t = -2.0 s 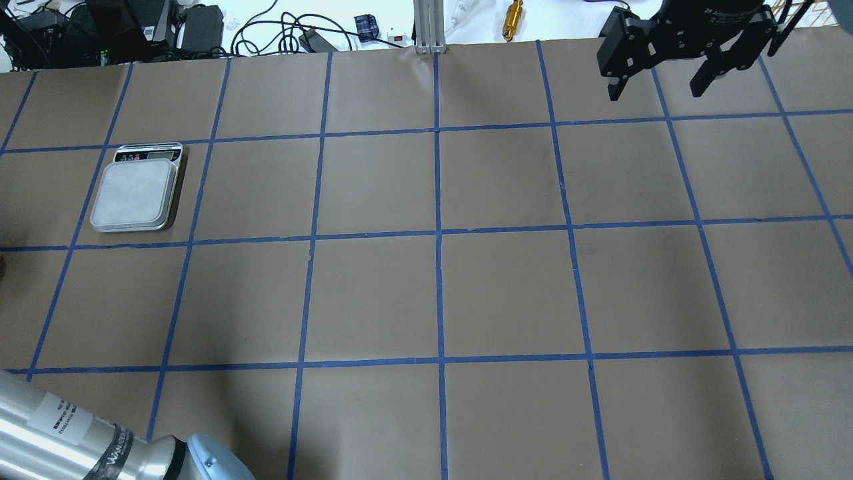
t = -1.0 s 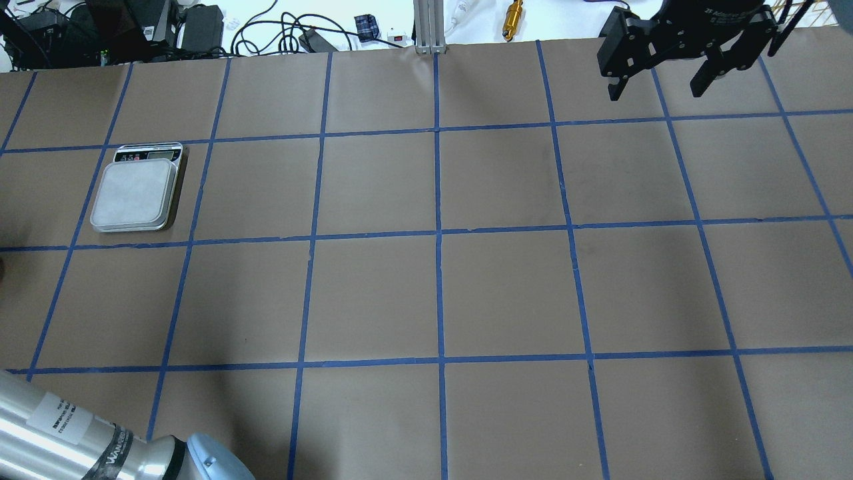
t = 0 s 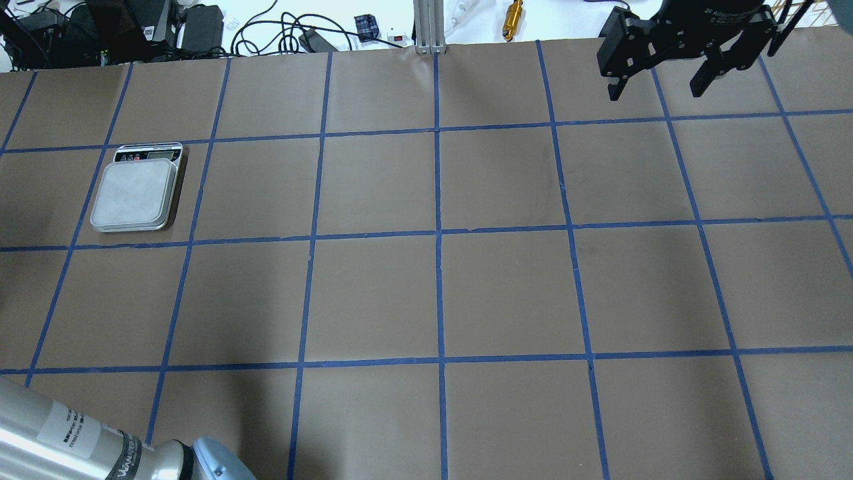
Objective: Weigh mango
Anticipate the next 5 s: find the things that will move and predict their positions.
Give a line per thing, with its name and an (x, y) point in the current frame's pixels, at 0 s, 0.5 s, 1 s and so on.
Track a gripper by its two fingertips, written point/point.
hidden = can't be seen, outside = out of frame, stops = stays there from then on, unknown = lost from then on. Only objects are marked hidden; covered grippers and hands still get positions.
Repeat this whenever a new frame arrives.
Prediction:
red-yellow mango: hidden (11, 193) (76, 177) (92, 178) (108, 178) (120, 178) stops
robot's left gripper: outside (18, 186)/(6, 214) (92, 175)/(84, 201) (124, 175)/(119, 200) (132, 176)/(128, 201) (136, 176)/(131, 202) (122, 159)/(116, 198) (85, 147)/(77, 190) (25, 139)/(12, 191) (0, 154)/outside (33, 156)/(59, 200)

